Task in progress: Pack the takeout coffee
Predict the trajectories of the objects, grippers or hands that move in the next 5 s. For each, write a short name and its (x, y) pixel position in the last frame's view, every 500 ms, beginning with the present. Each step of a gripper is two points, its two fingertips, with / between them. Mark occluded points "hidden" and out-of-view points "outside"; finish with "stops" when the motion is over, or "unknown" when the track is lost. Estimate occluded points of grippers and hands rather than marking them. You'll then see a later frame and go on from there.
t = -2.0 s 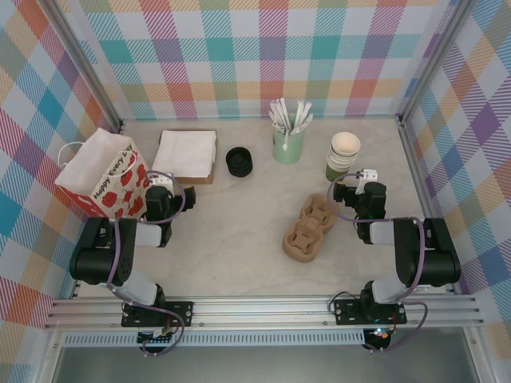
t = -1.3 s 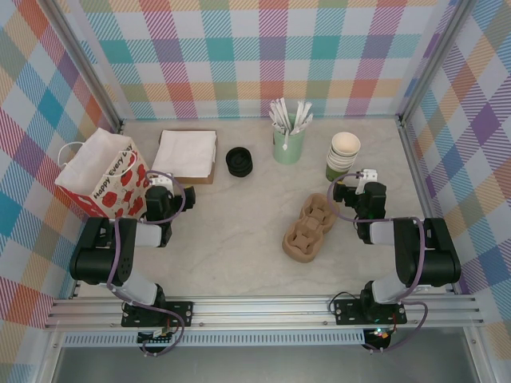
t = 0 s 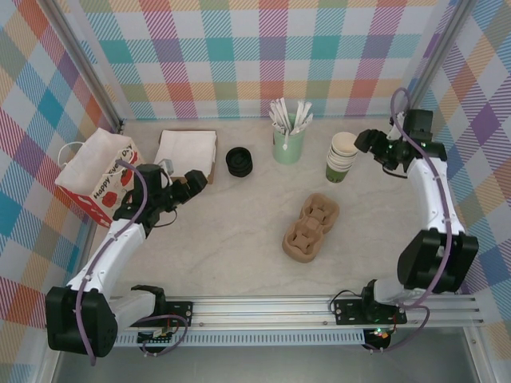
green paper cup: (343, 149) (343, 149) (343, 149) (345, 148) (346, 142) (343, 139) (326, 150) (286, 182) (253, 208) (250, 213) (250, 214)
robot's right gripper: (357, 143)/(374, 154) (358, 144)/(366, 150) (358, 146)/(364, 150) (359, 148)/(361, 149) (362, 144)/(363, 144) (368, 127)/(369, 128) (336, 162)/(337, 162) (283, 191)/(284, 191) (265, 200)/(266, 200) (260, 205)/(263, 204) (259, 194)/(276, 192)

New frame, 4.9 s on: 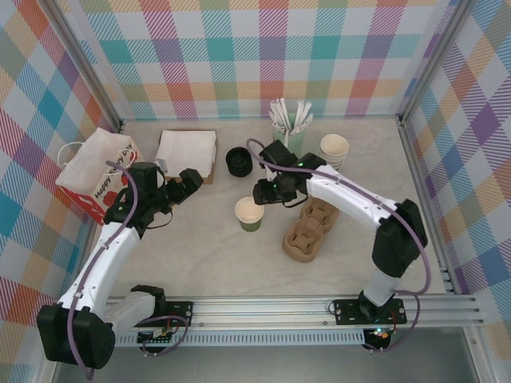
robot's left gripper: (180, 195)/(200, 179) (190, 182)/(214, 170) (215, 167)/(242, 161) (226, 162)/(251, 158) (227, 161)/(252, 157) (225, 160)/(251, 158) (225, 159)/(251, 156) (225, 162)/(250, 160) (227, 163)/(252, 160) (230, 157)/(255, 158) (240, 157)/(254, 158)
robot's right gripper: (258, 199)/(271, 198) (271, 199)/(300, 195) (285, 210)/(315, 207) (289, 215)/(319, 212) (289, 215)/(319, 212) (288, 216)/(318, 214) stops

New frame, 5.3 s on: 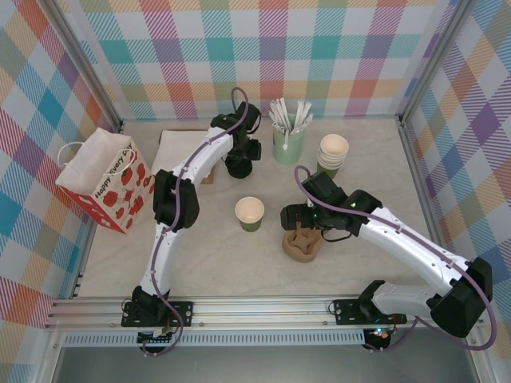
black cup lid: (238, 160) (238, 161) (238, 161) (239, 157) (241, 141) (244, 148) (247, 161) (252, 163) stops
robot's left gripper: (242, 156)/(255, 157) (244, 161)/(253, 161) (248, 159)/(250, 160) (249, 157)/(250, 157) (248, 134)/(250, 134) (253, 146)/(254, 145) (255, 158)/(255, 157) (259, 159)/(259, 159) stops
robot's right gripper: (286, 219)/(316, 217) (286, 219)/(316, 217) (286, 219)/(316, 217) (289, 219)/(318, 216) (283, 210)/(306, 201) (275, 209)/(291, 180) (269, 197)/(281, 166) (258, 180)/(268, 148) (254, 180)/(260, 149) (254, 182)/(258, 152) (253, 180)/(255, 155)

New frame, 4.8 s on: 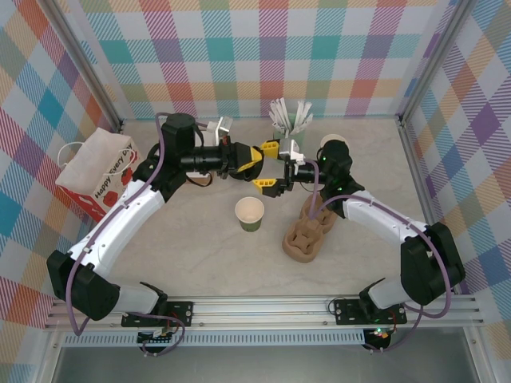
black cup lid: (252, 164) (253, 167) (256, 173) (260, 180) (263, 187) (261, 187) (259, 185) (259, 182) (262, 178) stops
robot's left gripper: (260, 158)/(260, 158) (260, 161)/(261, 159) (251, 170)/(259, 164) (244, 178)/(259, 171) (253, 186)/(268, 180) (263, 183)/(268, 181) (262, 182)/(264, 181) (263, 171)/(264, 170) stops
robot's right gripper: (253, 181)/(255, 154) (253, 181)/(256, 158) (255, 187)/(259, 165) (261, 195)/(267, 175) (262, 199)/(269, 180) (262, 198)/(270, 178) (272, 207)/(283, 179) (272, 201)/(283, 168) (261, 188)/(270, 155) (261, 189)/(266, 162) (261, 189)/(265, 164)

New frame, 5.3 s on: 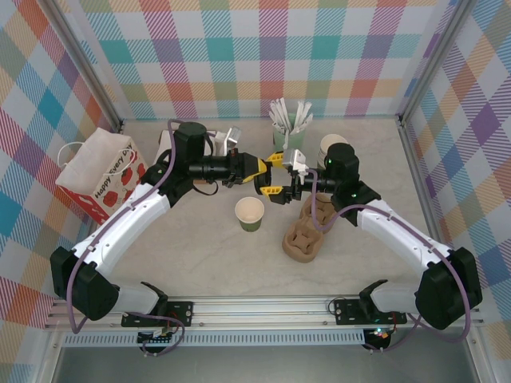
black cup lid: (263, 178) (267, 183) (263, 189) (253, 203) (251, 204) stops
robot's left gripper: (264, 170)/(265, 169) (250, 179)/(260, 172) (191, 200)/(210, 193) (168, 223)/(190, 215) (165, 227)/(188, 218) (165, 227)/(188, 218) (165, 227)/(189, 219) (166, 226)/(189, 217) (178, 224)/(201, 215) (217, 216)/(234, 206) (226, 216)/(241, 206)
robot's right gripper: (261, 189)/(265, 165) (264, 193)/(269, 172) (259, 196)/(268, 179) (248, 209)/(257, 190) (246, 210)/(254, 192) (244, 215)/(251, 195) (243, 216)/(250, 197) (242, 218)/(251, 195) (243, 213)/(254, 187) (263, 200)/(283, 191) (256, 204)/(276, 200)

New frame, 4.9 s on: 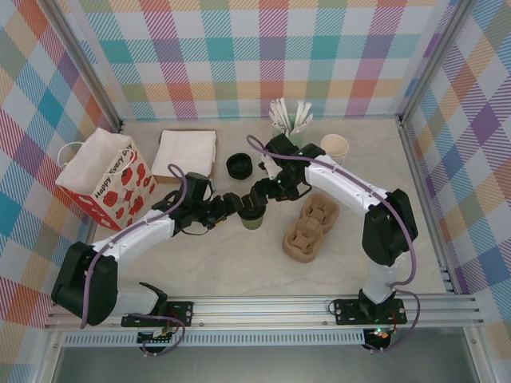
robot's left gripper: (226, 217)/(241, 206) (227, 216)/(242, 206) (228, 216)/(243, 206) (228, 215)/(242, 207) (230, 216)/(241, 209) (228, 213)/(242, 204) (215, 207)/(234, 194) (201, 223)/(219, 209) (201, 224)/(220, 209) (215, 220)/(230, 205) (222, 220)/(236, 207)
robot's right gripper: (256, 203)/(276, 199) (258, 204)/(274, 202) (258, 205)/(274, 203) (258, 207)/(273, 205) (258, 208)/(272, 206) (257, 204)/(273, 202) (253, 197)/(271, 196) (247, 199)/(262, 200) (245, 213)/(260, 214) (249, 212)/(263, 213) (252, 208)/(262, 209)

